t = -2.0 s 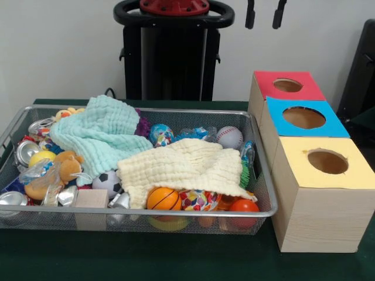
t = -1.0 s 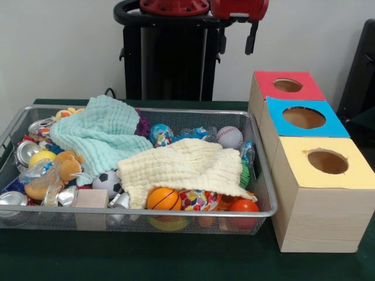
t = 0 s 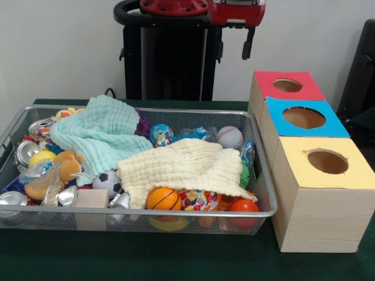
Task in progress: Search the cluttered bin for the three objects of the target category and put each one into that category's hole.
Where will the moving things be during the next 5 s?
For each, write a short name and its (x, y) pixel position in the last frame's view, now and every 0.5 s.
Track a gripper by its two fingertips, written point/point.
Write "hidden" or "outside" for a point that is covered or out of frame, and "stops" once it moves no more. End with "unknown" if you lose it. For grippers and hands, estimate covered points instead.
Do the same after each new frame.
gripper: (239, 58)/(219, 58) (226, 64)/(206, 64) (208, 67)/(188, 66) (203, 71)/(183, 71) (205, 78)/(184, 77) (207, 83)/(186, 83) (194, 87)/(172, 87) (169, 85)/(148, 84) (143, 83)/(121, 82) (129, 82)/(108, 81) (122, 81)/(100, 81)

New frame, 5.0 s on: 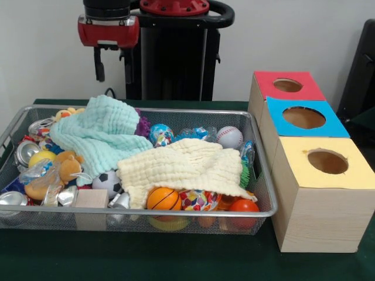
gripper: (126, 81)/(104, 81) (117, 81)/(95, 81) (102, 84)/(80, 83) (93, 89)/(71, 89) (91, 94)/(69, 94) (87, 95)/(65, 95) (79, 96)/(57, 95) (82, 106)/(61, 106) (93, 115)/(72, 116) (92, 116)/(71, 117) (88, 114)/(66, 114)

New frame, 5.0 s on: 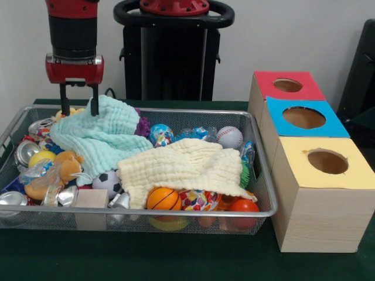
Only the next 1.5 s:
gripper: (90, 115)/(68, 115) (100, 125)/(80, 126) (103, 135)/(82, 136) (104, 141)/(83, 143)

